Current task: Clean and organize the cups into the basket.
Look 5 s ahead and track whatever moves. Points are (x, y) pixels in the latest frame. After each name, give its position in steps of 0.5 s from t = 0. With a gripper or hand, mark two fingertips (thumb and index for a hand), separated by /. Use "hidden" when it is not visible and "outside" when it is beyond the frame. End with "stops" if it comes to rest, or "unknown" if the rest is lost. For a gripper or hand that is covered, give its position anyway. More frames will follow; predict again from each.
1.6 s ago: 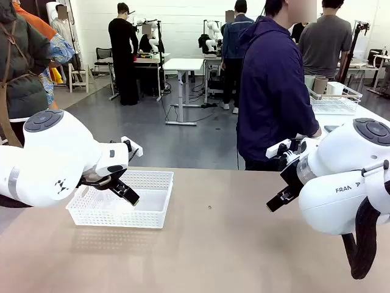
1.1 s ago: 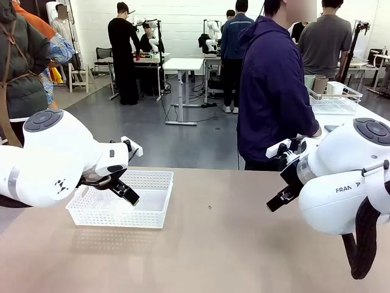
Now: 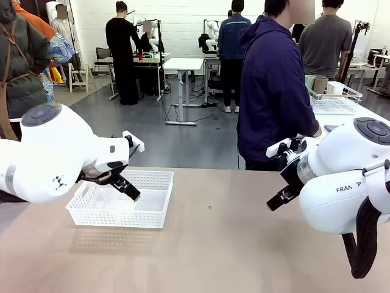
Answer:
brown cup: (320, 87) (320, 87) (320, 87) (320, 87) (320, 87) (320, 87) (320, 87) hidden (337, 72) hidden hidden
blue cloth: (342, 132) hidden hidden hidden (341, 115) (333, 103) (335, 95) (341, 90) (349, 86) (341, 82) (338, 80)
hand on the left: (323, 129)/(325, 134) outside outside outside (342, 88)/(347, 91) (336, 94)/(338, 98) outside outside outside outside outside
hand on the right: outside outside outside outside (330, 89)/(336, 86) (331, 85)/(337, 81) (324, 82)/(328, 79) outside (338, 74)/(337, 63) outside outside
robot's left gripper: (135, 199)/(116, 184) (120, 176)/(101, 156) (107, 178)/(87, 156) (108, 174)/(86, 156) (60, 131)/(48, 146) (7, 131)/(0, 159) outside outside stops
robot's right gripper: (290, 193)/(269, 207) (307, 171)/(282, 188) (322, 171)/(292, 190) (315, 173)/(286, 186) (361, 163)/(354, 148) outside outside outside stops

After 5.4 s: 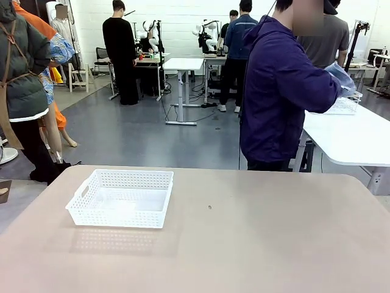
brown cup: hidden hidden hidden hidden (342, 85) (342, 82) (340, 84) (331, 79) (324, 114) (305, 171) (302, 206)
blue cloth: (339, 81) (338, 88) (337, 95) (328, 111) (334, 102) (339, 101) (337, 103) (356, 111) (360, 131) stops
hand on the left: outside (332, 78)/(337, 82) (331, 76)/(336, 80) outside outside outside outside (351, 102)/(355, 106) (325, 120)/(326, 125) (302, 173)/(297, 190) (297, 205)/(290, 225)
hand on the right: outside outside outside (326, 91)/(335, 88) outside (335, 79)/(341, 70) (332, 80)/(339, 76) (326, 71)/(343, 76) (328, 98)/(341, 102) (345, 114)/(354, 114) (345, 123)/(360, 119)

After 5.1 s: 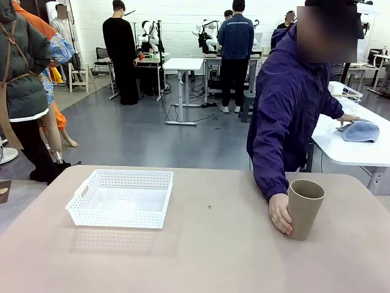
light green cup: hidden hidden (308, 85) hidden hidden hidden (326, 66) (331, 76) (336, 89) (337, 95) (338, 100)
blue cloth: (360, 131) (360, 131) (361, 131) (349, 111) (337, 90) (339, 85) (342, 81) (343, 91) (344, 104) (341, 113) (336, 115)
hand on the left: (299, 209)/(292, 228) (289, 186)/(271, 208) (353, 128)/(357, 133) outside outside outside outside outside (353, 102)/(357, 107) (354, 102)/(358, 107) (349, 107)/(353, 111)
hand on the right: (342, 125)/(360, 120) (343, 124)/(360, 120) (346, 125)/(356, 123) outside outside outside (322, 64)/(326, 60) (327, 75)/(336, 70) (334, 88)/(349, 81) (333, 95)/(346, 89) (333, 97)/(342, 94)
robot's left gripper: outside outside (12, 144)/outside (64, 168)/(33, 174) (68, 173)/(38, 178) (68, 183)/(37, 181) (79, 187)/(50, 185) (83, 188)/(54, 186) (84, 189)/(55, 187) (84, 191)/(56, 188) (87, 197)/(60, 194)
robot's right gripper: outside outside outside outside outside (385, 211)/outside (352, 217)/(368, 235) (336, 215)/(349, 231) (337, 215)/(349, 231) (328, 206)/(334, 227) (311, 201)/(315, 222)

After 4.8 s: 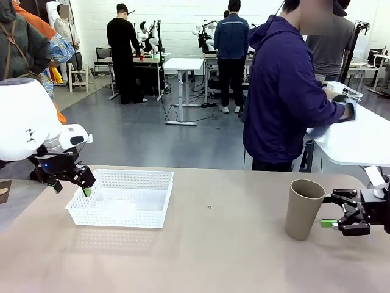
white perforated plastic basket: (122, 199) (122, 199) (122, 199) (122, 199) (126, 200) (132, 200) (137, 201) (160, 203) (186, 203) (214, 208) (214, 209)
brown cup: (303, 210) (303, 210) (303, 210) (302, 210) (305, 208) (308, 204) (311, 201) (335, 164) (349, 133) (346, 140) (346, 140)
light green cup: (336, 100) (341, 100) (341, 100) (341, 99) (341, 96) (341, 93) (341, 90) hidden (347, 89) (349, 84) (346, 78)
blue cloth: (335, 117) (338, 112) (340, 114) (342, 117) (343, 113) (343, 109) (343, 104) (341, 100) (333, 105) (332, 96) (335, 96)
hand on the left: (349, 107)/(353, 112) (350, 107)/(354, 111) (350, 107)/(355, 111) (350, 106)/(355, 111) (350, 102)/(356, 106) (350, 96)/(356, 101) (350, 91)/(357, 96) (343, 91)/(349, 97) outside (337, 95)/(341, 98) outside
hand on the right: (333, 98)/(341, 94) (334, 96)/(344, 93) (334, 96)/(343, 93) (333, 96)/(343, 93) (333, 93)/(343, 89) (333, 90)/(344, 85) (332, 87)/(345, 80) (331, 87)/(344, 73) (335, 90)/(350, 80) (353, 92)/(364, 89) (352, 84)/(359, 80)
robot's left gripper: (85, 194)/(58, 190) (87, 200)/(61, 196) (90, 204)/(64, 199) (86, 206)/(72, 204) (87, 207)/(72, 205) (80, 208)/(78, 207) (84, 207)/(83, 206) (111, 207)/(110, 207) (137, 207)/(136, 207) (164, 208)/(163, 207) (165, 213)/(164, 212)
robot's right gripper: (317, 201)/(321, 222) (306, 201)/(311, 222) (294, 204)/(300, 224) (288, 213)/(288, 213) (289, 207)/(293, 220) (290, 206)/(294, 220) (294, 202)/(299, 218) (317, 160)/(323, 173) (329, 131)/(336, 142) (325, 139)/(333, 150) (325, 138)/(333, 149)

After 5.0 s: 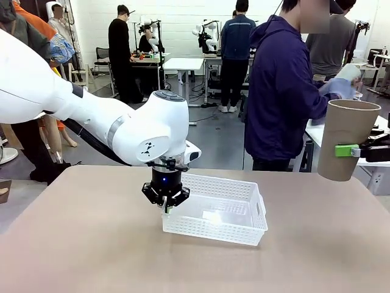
brown cup: (346, 140) (300, 154) (247, 179) (241, 182) (239, 183) (235, 196) (231, 205) (231, 213) stops
light green cup: (346, 78) (346, 78) hidden hidden hidden hidden hidden hidden hidden hidden (338, 101)
blue cloth: (335, 96) (333, 94) hidden hidden hidden (323, 81) hidden (319, 122) hidden hidden (357, 140)
hand on the right: (352, 84)/(359, 80) outside outside outside outside outside outside outside outside outside (329, 100)/(348, 106)
robot's right gripper: (325, 138)/(333, 149) (294, 155)/(300, 170) (246, 177)/(245, 195) (240, 183)/(238, 199) (239, 183)/(237, 200) (233, 196)/(233, 212) (227, 207)/(227, 222) (227, 205)/(227, 222) (245, 191)/(245, 208) (320, 184)/(329, 205) (382, 182)/outside

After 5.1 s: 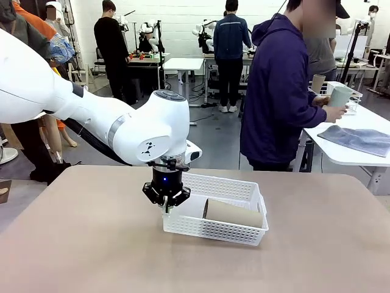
light green cup: (338, 101) (339, 155) (335, 202) (335, 212) (335, 212) (335, 212) (335, 212) (335, 212) (334, 212) stops
brown cup: (317, 85) (317, 85) hidden hidden (317, 85) (317, 85) hidden hidden hidden hidden (342, 97)
blue cloth: (357, 140) (357, 140) (357, 140) (357, 140) (358, 135) (353, 114) hidden hidden hidden (353, 88) (344, 110)
hand on the left: (341, 107)/(347, 109) (334, 157)/(340, 169) (327, 202)/(326, 220) (322, 182)/(307, 200) (351, 131)/(354, 137) (361, 108)/(367, 107) outside outside outside (356, 78)/(360, 82) outside
hand on the right: (329, 100)/(348, 106) (350, 118)/(361, 117) (347, 125)/(357, 125) (348, 126)/(357, 127) (332, 119)/(339, 118) (335, 96)/(341, 90) outside outside outside outside (336, 92)/(352, 89)
robot's right gripper: (389, 178)/outside outside outside outside outside (380, 208)/outside (360, 216)/(375, 238) (352, 210)/(364, 230) (336, 204)/(345, 222) (327, 209)/(336, 226) (314, 216)/(323, 230)

